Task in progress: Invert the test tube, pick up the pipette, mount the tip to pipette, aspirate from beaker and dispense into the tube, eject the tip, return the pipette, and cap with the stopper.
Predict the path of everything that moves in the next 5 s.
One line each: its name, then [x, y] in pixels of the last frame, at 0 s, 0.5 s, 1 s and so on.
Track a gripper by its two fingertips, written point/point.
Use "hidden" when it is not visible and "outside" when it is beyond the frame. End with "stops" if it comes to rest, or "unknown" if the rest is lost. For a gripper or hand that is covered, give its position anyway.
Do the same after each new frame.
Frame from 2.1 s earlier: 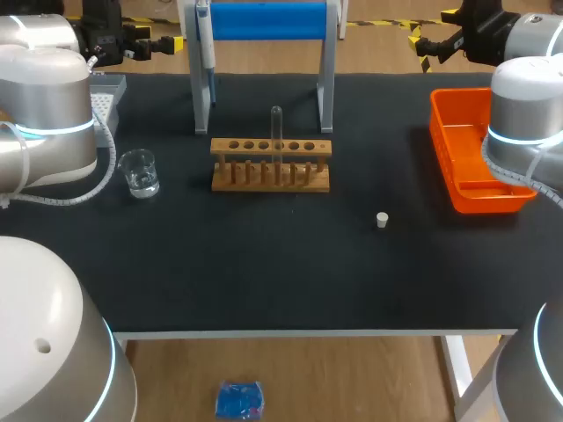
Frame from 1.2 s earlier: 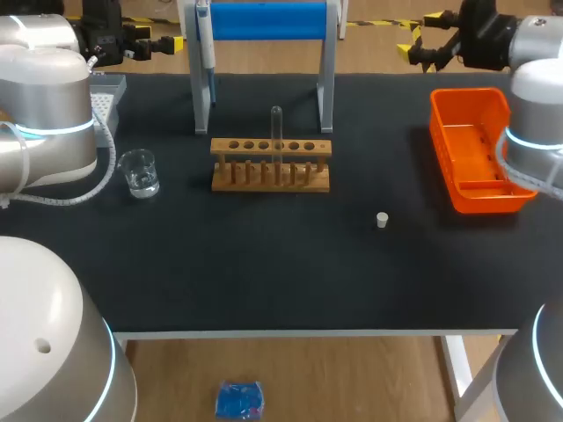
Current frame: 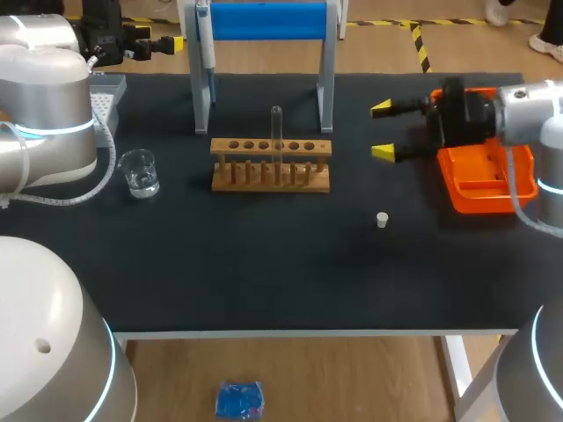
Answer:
robot's left gripper: [151, 31]/[180, 40] [152, 31]/[180, 40] [153, 30]/[181, 40] [192, 47]/[217, 68] [205, 86]/[226, 113] [206, 109]/[226, 135] stops
robot's right gripper: [371, 149]/[369, 115] [344, 151]/[346, 117] [343, 151]/[345, 118] [343, 151]/[345, 118] [343, 151]/[345, 118] [343, 151]/[345, 118] [343, 151]/[345, 118] [337, 145]/[340, 111] [312, 132]/[311, 99] [292, 130]/[289, 99] [278, 135]/[272, 105]

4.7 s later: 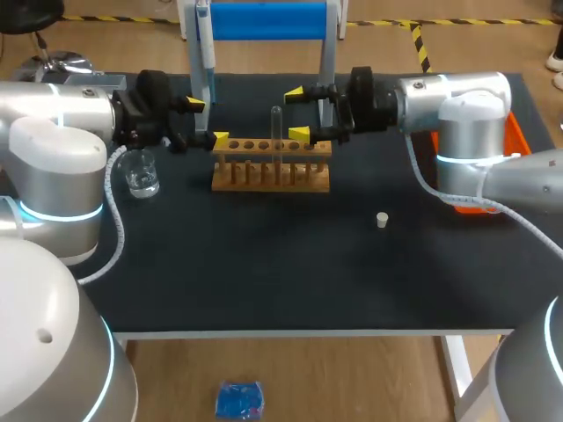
clear glass test tube: [277, 144] [277, 144] [277, 144] [277, 142] [277, 139] [278, 136] [278, 133] [278, 129] [279, 126] [279, 123] [282, 120]
robot's right gripper: [286, 131]/[281, 101] [273, 137]/[267, 108] [267, 135]/[263, 115] [262, 130]/[261, 119] [263, 126]/[261, 120] [264, 123]/[263, 117] [264, 118]/[263, 112] [264, 115]/[263, 108] [265, 112]/[264, 106] [265, 109]/[264, 102] [266, 105]/[265, 98]

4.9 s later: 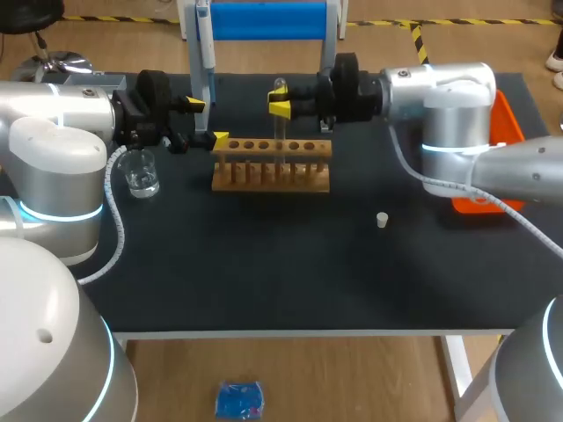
clear glass test tube: [280, 120] [289, 116] [299, 111] [309, 106] [309, 108] [309, 105] [301, 99] [306, 109] [309, 102] [311, 107] [312, 107]
robot's right gripper: [266, 106]/[265, 99] [268, 98]/[267, 91] [279, 89]/[278, 82] [294, 91]/[293, 84] [294, 92]/[293, 85] [292, 81]/[291, 77] [281, 68]/[281, 70] [284, 76]/[285, 82] [286, 75]/[286, 85] [288, 75]/[288, 83] [290, 78]/[290, 87]

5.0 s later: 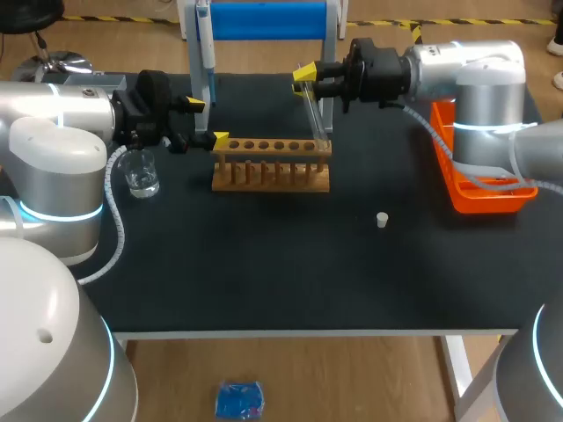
robot's left gripper: [206, 108]/[226, 134] [206, 108]/[226, 134] [213, 100]/[228, 138] [209, 96]/[220, 143] [231, 113]/[242, 159] [251, 105]/[252, 149] [258, 100]/[260, 143] [276, 92]/[273, 134] [279, 93]/[277, 135] [294, 90]/[289, 130] [317, 89]/[312, 128]

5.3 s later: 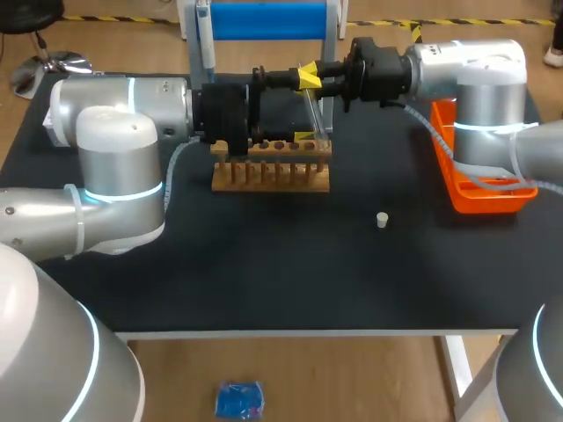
robot's left gripper: [321, 88]/[316, 128] [324, 102]/[321, 122] [329, 106]/[326, 120] [324, 111]/[322, 120] stops
robot's right gripper: [291, 77]/[290, 86] [291, 77]/[290, 86] [291, 77]/[290, 85] [291, 77]/[290, 85] [292, 64]/[289, 98] [292, 61]/[289, 100] [332, 67]/[324, 91] [349, 90]/[342, 90] [349, 102]/[346, 81] [358, 128]/[352, 94] [360, 133]/[349, 100]

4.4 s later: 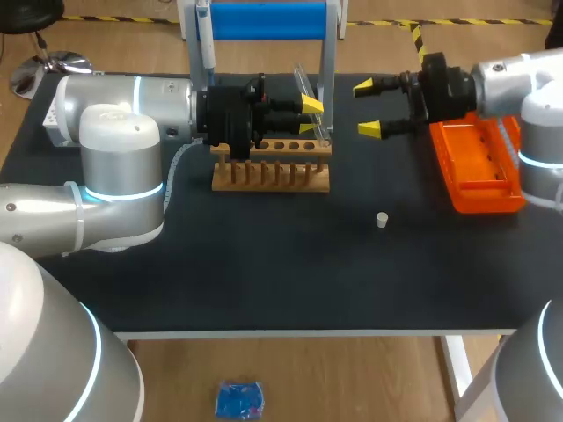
clear glass test tube: [311, 105] [311, 105] [311, 105] [311, 105] [306, 97] [293, 84] [293, 84] [288, 82] [287, 84] [289, 88] [283, 87]
robot's left gripper: [323, 112]/[322, 121] [323, 112]/[322, 121] [323, 112]/[322, 121] [323, 112]/[322, 121] [312, 90]/[311, 101] [303, 76]/[305, 87] [302, 76]/[304, 87] [295, 66]/[299, 75] [292, 66]/[296, 73] [295, 72]/[298, 79] [289, 71]/[291, 77]
robot's right gripper: [354, 127]/[350, 95] [361, 130]/[351, 97] [360, 139]/[349, 106] stops

